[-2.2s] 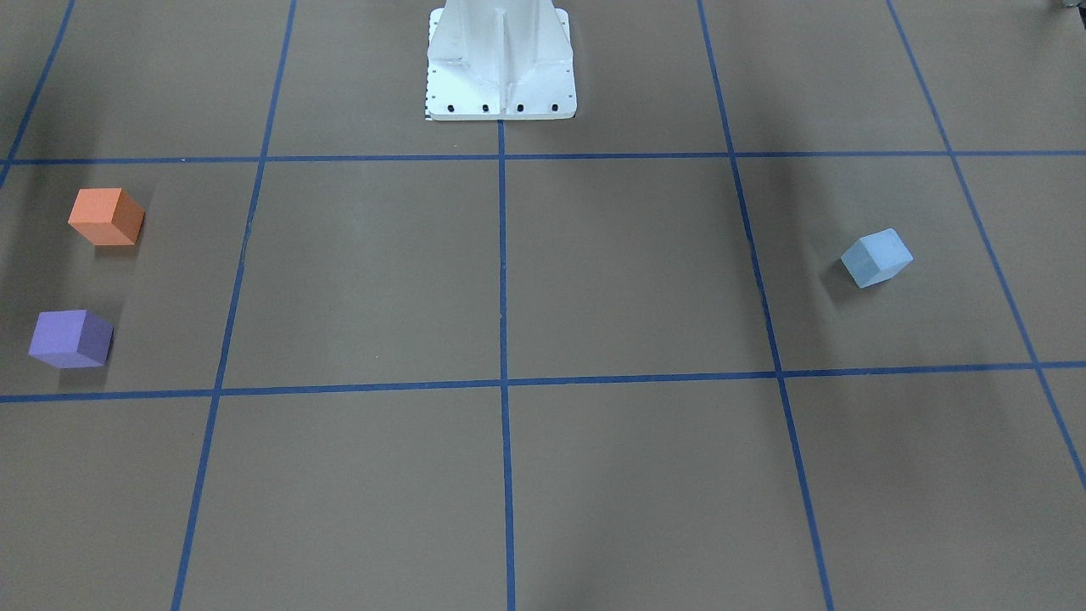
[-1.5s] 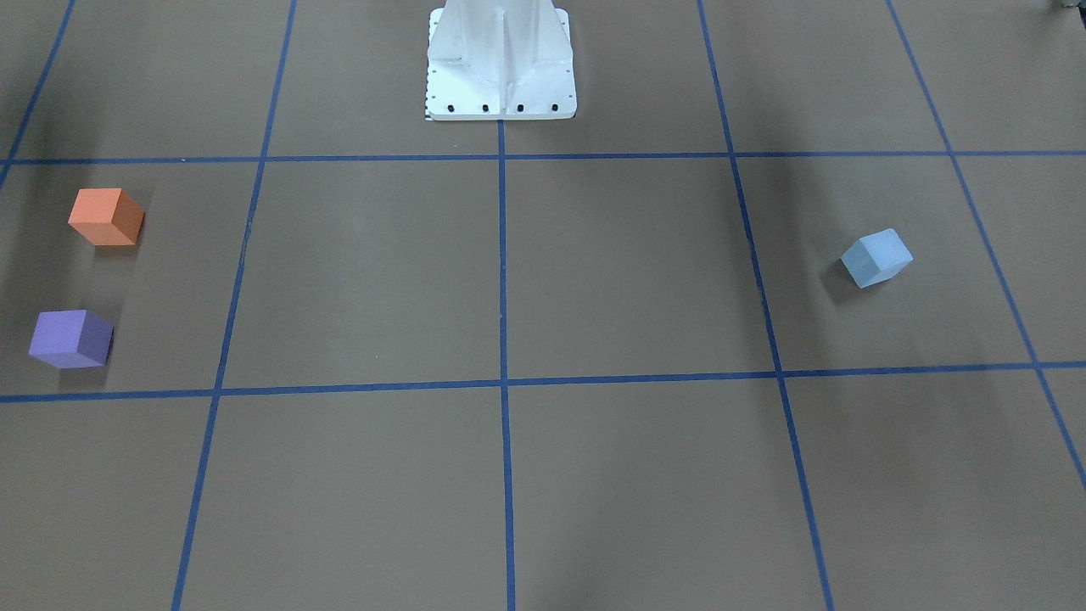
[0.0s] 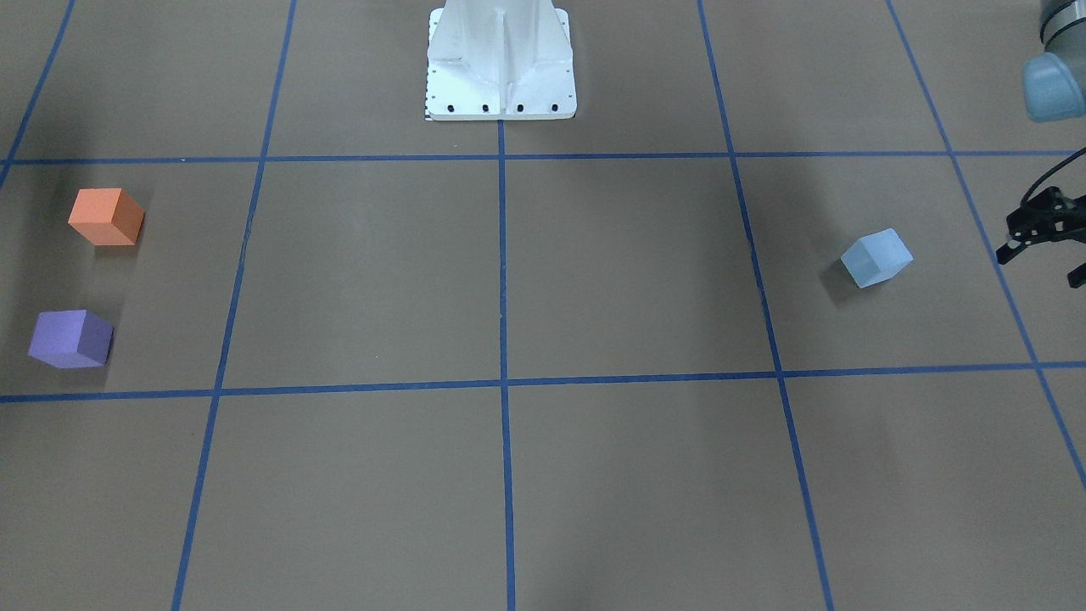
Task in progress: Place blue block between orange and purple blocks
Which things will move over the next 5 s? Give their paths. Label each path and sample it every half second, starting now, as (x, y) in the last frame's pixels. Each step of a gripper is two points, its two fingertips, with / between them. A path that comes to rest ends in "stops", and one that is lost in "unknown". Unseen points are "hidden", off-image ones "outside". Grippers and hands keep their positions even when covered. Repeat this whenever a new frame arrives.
light blue block: (876, 258) (876, 258) (876, 258) (876, 258) (876, 258) (876, 258) (875, 259) (873, 261) (871, 263) (803, 271) (703, 284)
robot's left gripper: (1074, 283)/(1006, 260) (961, 272)/(905, 268) (937, 263)/(885, 264) (925, 252)/(874, 256) (916, 250)/(866, 255) (911, 250)/(861, 255) (900, 249)/(850, 254) (898, 254)/(848, 259) (885, 265)/(850, 266) (841, 274)/(804, 269) (712, 286)/(671, 280)

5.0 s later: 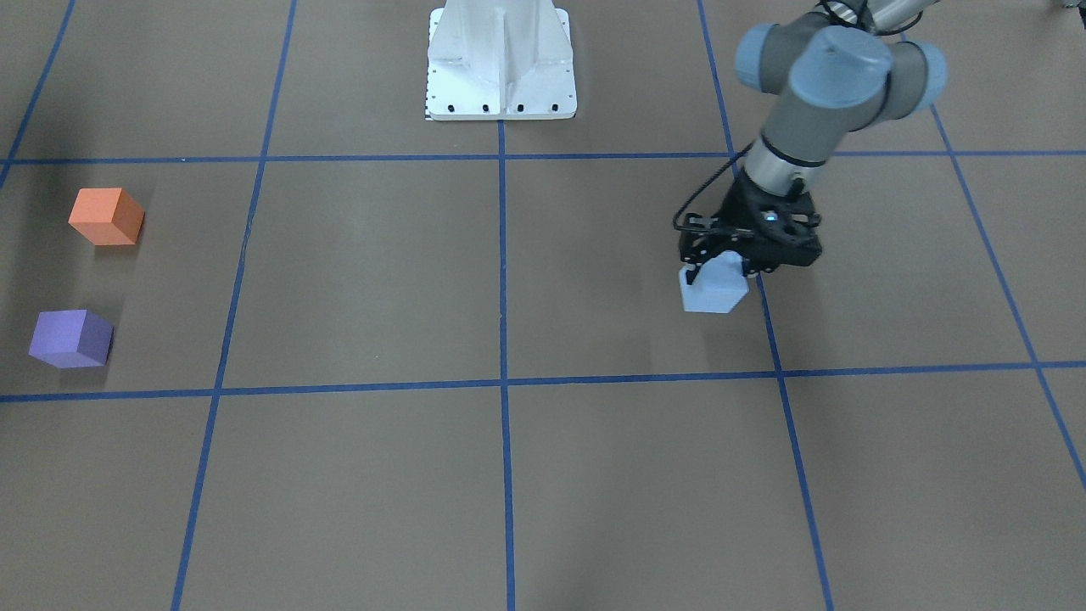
light blue block: (713, 283) (619, 286) (524, 288) (506, 290) stops
robot's left gripper: (728, 288)/(688, 282) (581, 281)/(542, 277) (525, 291)/(487, 289) (530, 290)/(473, 287) (583, 280)/(513, 271) (767, 269)/(692, 260) (999, 268)/(920, 253) outside outside stops
robot's right gripper: outside outside outside outside outside (153, 261)/(77, 277) (393, 246)/(320, 253) (507, 260)/(439, 262) (530, 286)/(469, 288) (534, 289)/(476, 289) (528, 297)/(480, 298)

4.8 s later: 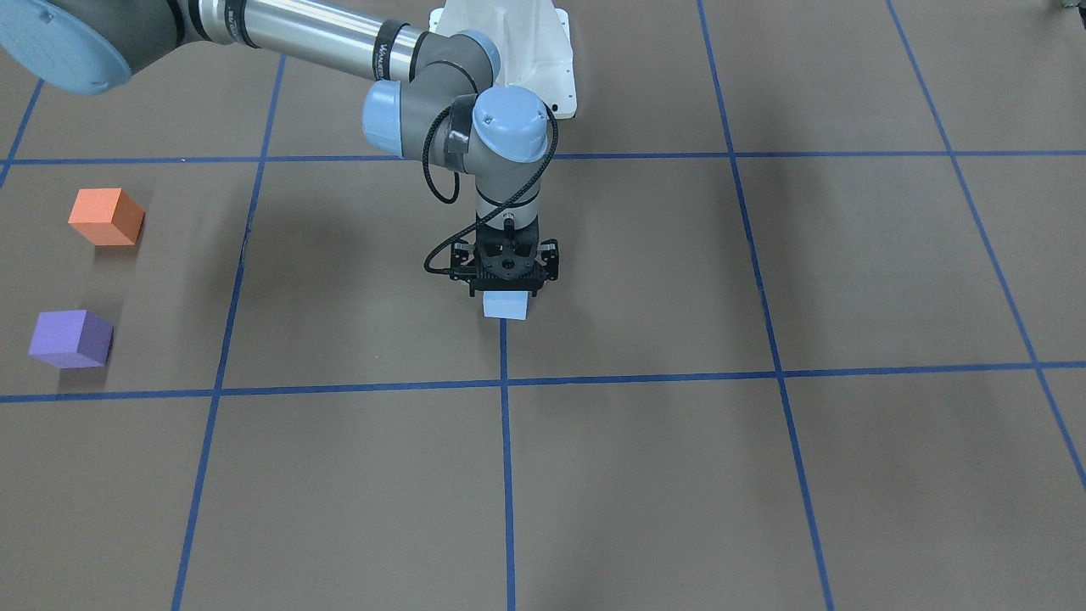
light blue block: (506, 290) (500, 295) (353, 291) (199, 287) (159, 284) (118, 282) (84, 280) (93, 277) stops
robot's right gripper: (533, 292)/(475, 293) (522, 301)/(482, 301) (420, 304)/(374, 306) (228, 289)/(175, 294) (101, 268)/(51, 271) (81, 275)/(36, 274) (110, 285)/(68, 284) (117, 283)/(74, 283) (125, 278)/(59, 281) (105, 276)/(36, 281) outside

